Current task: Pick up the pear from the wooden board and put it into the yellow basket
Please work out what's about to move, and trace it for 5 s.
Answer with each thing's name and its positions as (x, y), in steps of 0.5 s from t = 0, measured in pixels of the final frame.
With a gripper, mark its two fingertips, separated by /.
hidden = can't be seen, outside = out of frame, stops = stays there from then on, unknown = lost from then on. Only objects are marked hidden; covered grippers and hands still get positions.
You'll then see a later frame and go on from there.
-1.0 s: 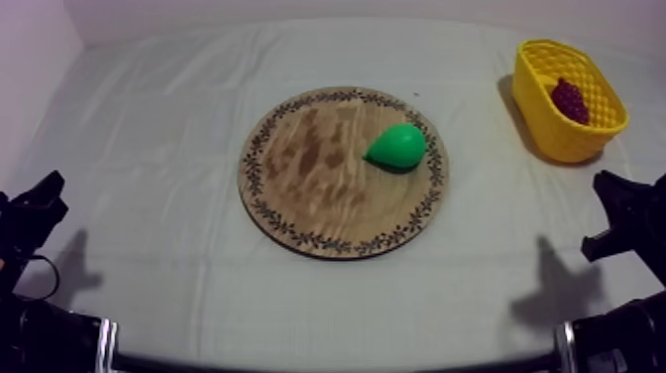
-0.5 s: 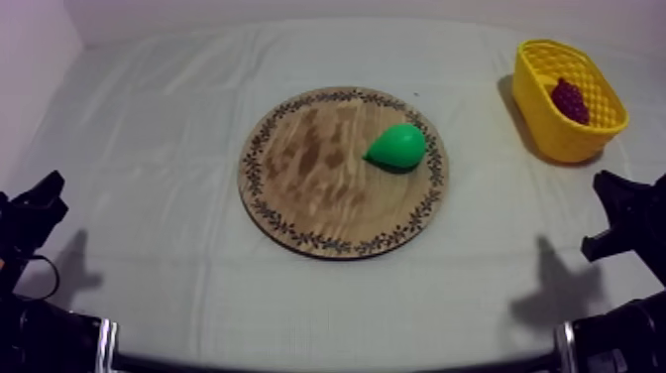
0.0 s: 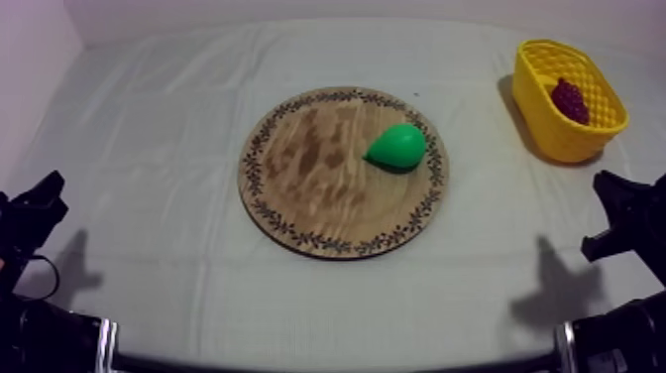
robot's right gripper: (602, 181)/(603, 181) (603, 173)/(604, 172) (607, 81)/(608, 81) outside (446, 0)/outside (417, 50)/(417, 49) (421, 77)/(427, 61) (425, 105)/(438, 50) (416, 139)/(426, 85) (407, 160)/(417, 111) (403, 170)/(413, 127)

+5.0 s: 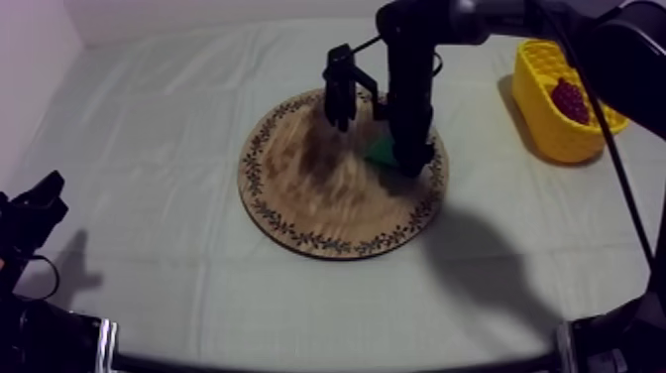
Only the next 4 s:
green pear: (398, 149) (396, 127) (452, 17) (587, 3) (603, 71) (559, 111) stops
robot's right gripper: (403, 170)/(413, 127) (398, 143)/(410, 110) (449, 39)/(473, 10) (563, 3)/outside (583, 71)/(618, 67) (554, 93)/(598, 85) (594, 59)/(634, 56) (607, 106)/(640, 95) (600, 172)/(606, 169)

